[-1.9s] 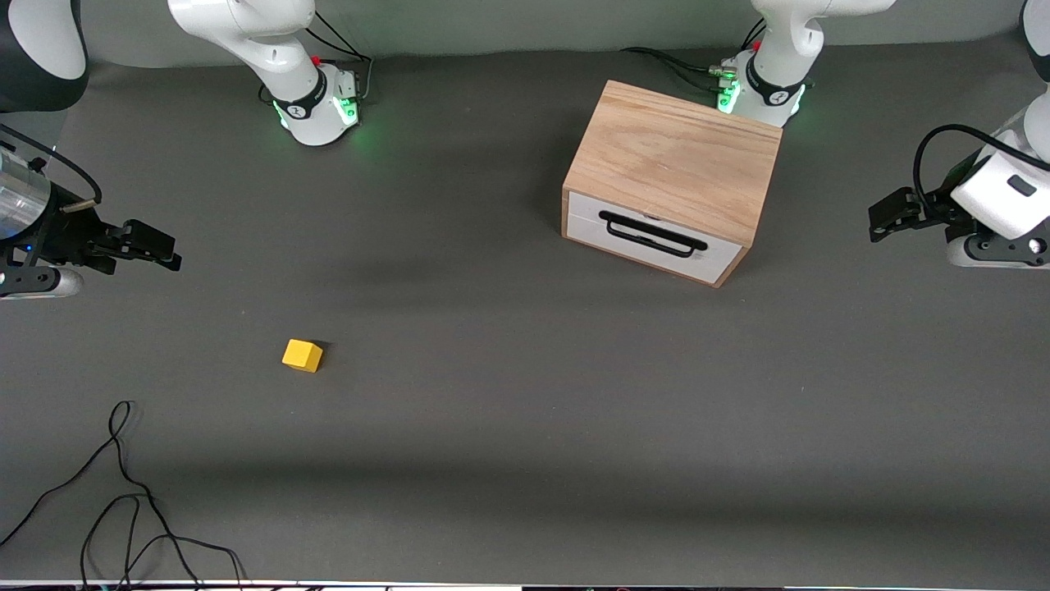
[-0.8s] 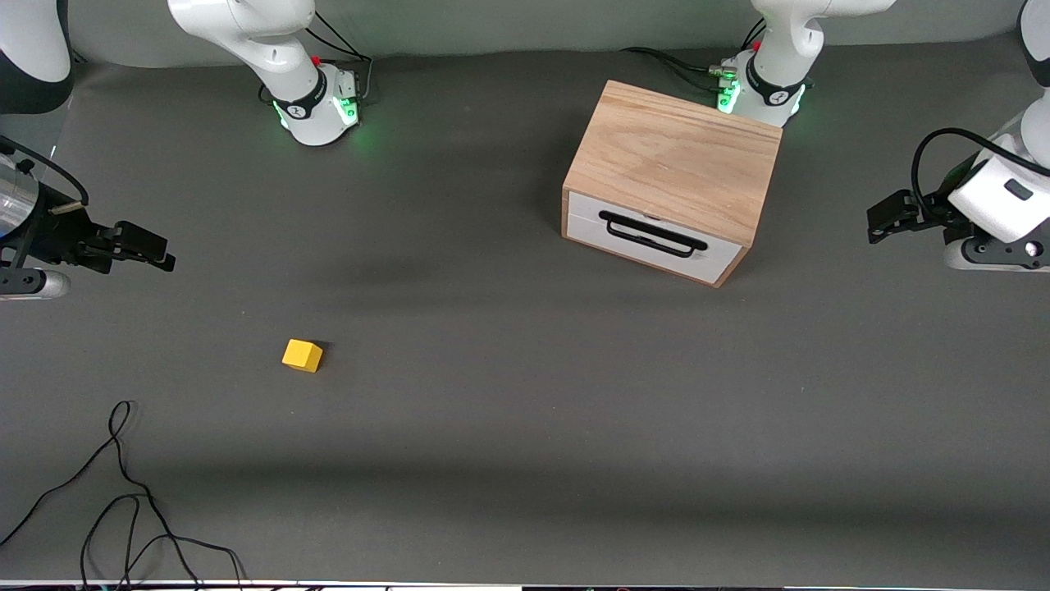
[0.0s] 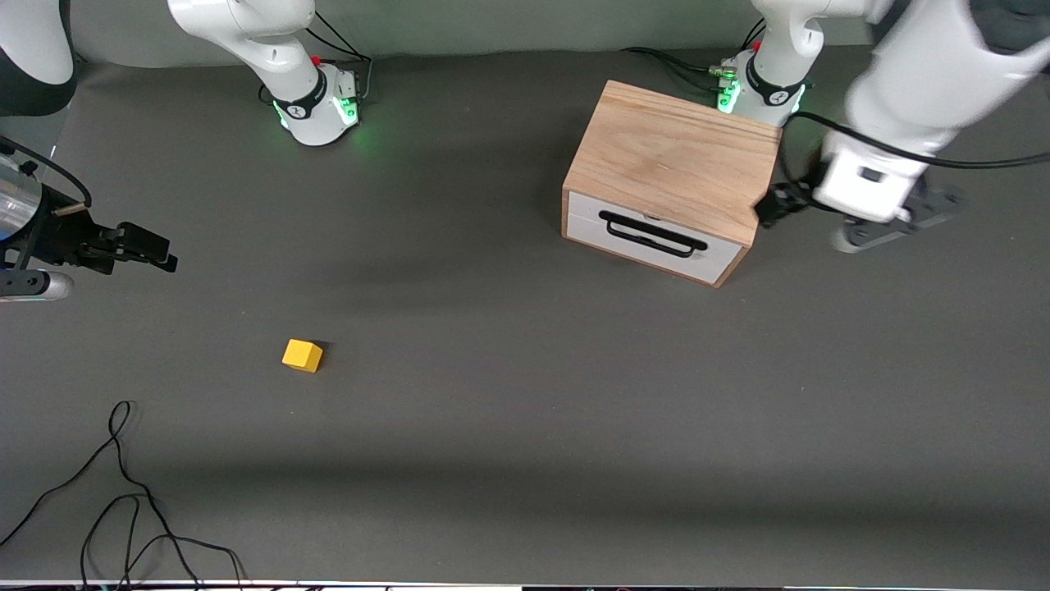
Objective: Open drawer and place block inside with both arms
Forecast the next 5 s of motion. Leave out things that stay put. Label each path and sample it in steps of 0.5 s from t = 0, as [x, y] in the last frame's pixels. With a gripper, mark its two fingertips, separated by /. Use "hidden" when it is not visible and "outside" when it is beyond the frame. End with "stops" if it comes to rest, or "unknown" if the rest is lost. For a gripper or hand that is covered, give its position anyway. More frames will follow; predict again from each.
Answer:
white-fronted wooden drawer: [661, 204] [661, 204] [661, 204] [661, 204] [661, 204] [661, 204] [661, 204] [661, 204] [658, 210] [654, 222] [649, 234]
robot's left gripper: [769, 223]/[830, 200] [654, 193]/[697, 152] [631, 206]/[667, 161] [627, 246]/[656, 202] [640, 262]/[661, 217] [637, 278]/[655, 234] [636, 281]/[654, 239] [634, 286]/[652, 244] [630, 297]/[649, 255] [625, 313]/[643, 271] [620, 327]/[639, 284]
robot's right gripper: [115, 268]/[173, 266] [122, 272]/[179, 270] [167, 290]/[221, 287] [212, 326]/[261, 324] [249, 352]/[293, 352] [271, 359]/[312, 361] [297, 354]/[338, 358] [291, 356]/[331, 361] [292, 356]/[331, 361] [302, 357]/[325, 360] [300, 364]/[323, 366]

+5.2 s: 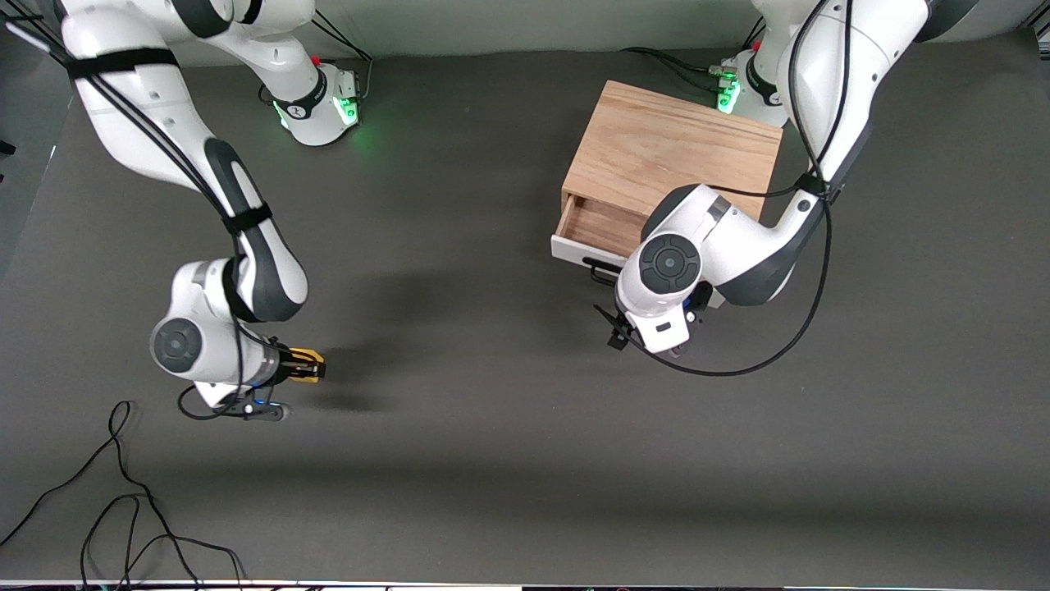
yellow block: [305, 366] [243, 339] [191, 283] [207, 271] [252, 273] [304, 276] [442, 271] [557, 262] [590, 259] [597, 264] [598, 269]
white-fronted wooden drawer: [648, 238] [645, 246] [641, 260] [638, 267] stops
robot's left gripper: [618, 334]/[637, 291] [613, 344]/[633, 302] [608, 361]/[627, 318] [608, 373]/[627, 330] [634, 349]/[659, 301] [755, 287]/[801, 244] [842, 245]/[905, 221] [886, 221]/[955, 213] [885, 221]/[956, 220] [883, 229]/[953, 229] [886, 231]/[957, 232]
robot's right gripper: [294, 369]/[318, 372] [233, 347]/[262, 349] [170, 274]/[204, 276] [180, 285]/[212, 287] [188, 284]/[221, 286] [302, 286]/[336, 288] [431, 276]/[464, 283] [545, 261]/[573, 270] [584, 253]/[610, 262] [585, 263]/[610, 273] [584, 264]/[609, 274]

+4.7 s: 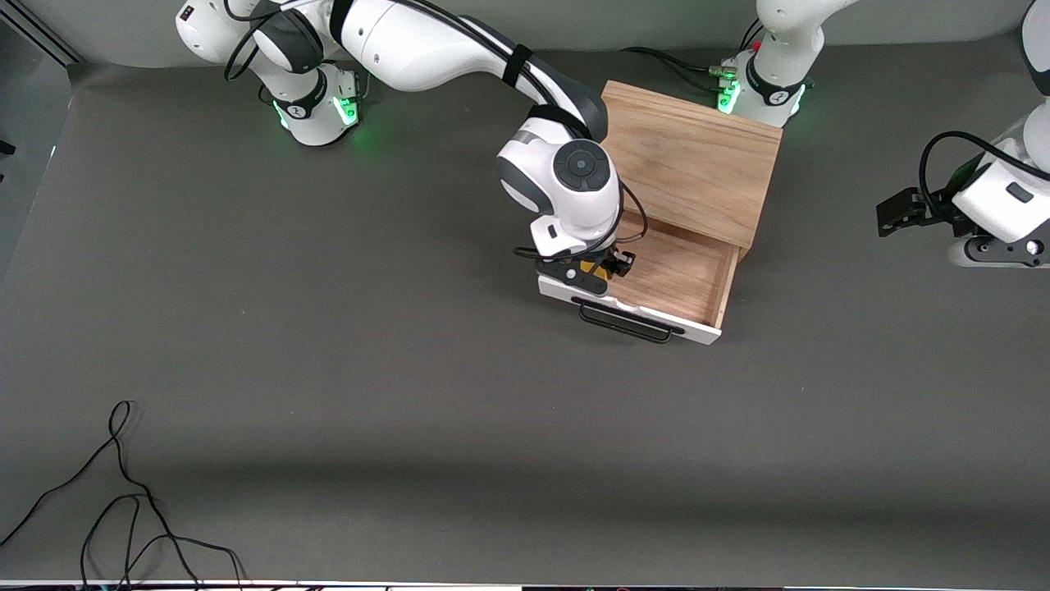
robot's right gripper: [584, 264]/[609, 274] [586, 264]/[612, 274] [583, 261]/[619, 274] [555, 249]/[598, 266] [400, 236]/[460, 254] [222, 261]/[289, 267] [160, 279]/[223, 281] [179, 278]/[243, 278] [165, 279]/[226, 281] [131, 272]/[186, 277] [112, 265]/[164, 268]

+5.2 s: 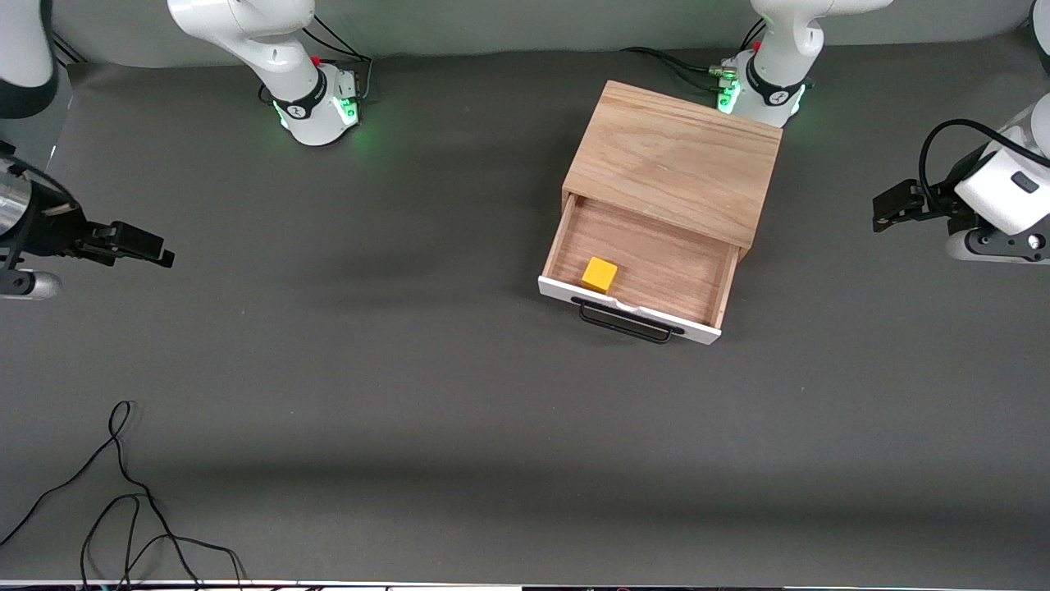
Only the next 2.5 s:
robot's right gripper: [117, 260]/[170, 262] [94, 280]/[154, 282] [85, 261]/[147, 260] [90, 256]/[153, 255] [99, 257]/[161, 256] [98, 255]/[160, 253]

